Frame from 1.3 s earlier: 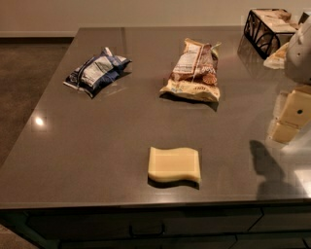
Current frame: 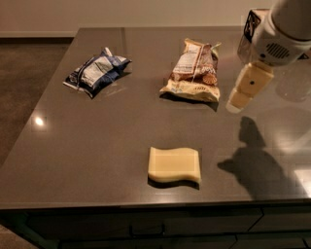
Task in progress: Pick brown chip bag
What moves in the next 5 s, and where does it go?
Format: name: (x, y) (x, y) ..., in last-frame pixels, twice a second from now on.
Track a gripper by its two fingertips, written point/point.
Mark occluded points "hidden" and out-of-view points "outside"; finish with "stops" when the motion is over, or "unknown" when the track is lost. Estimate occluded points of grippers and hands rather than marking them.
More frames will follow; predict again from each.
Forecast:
brown chip bag: (194, 73) (194, 73) (194, 73) (194, 73) (194, 73) (194, 73) (194, 73) (197, 73) (198, 70) (197, 64) (196, 52)
robot gripper: (231, 110)/(240, 54) (217, 94)/(242, 56) (206, 82)/(248, 61) (201, 71)/(246, 57) (196, 68)/(242, 56) (192, 69)/(236, 57) (189, 70)/(230, 59) (194, 70)/(218, 61) (199, 64)/(211, 58) (200, 54)/(207, 51) (197, 42)/(203, 39)

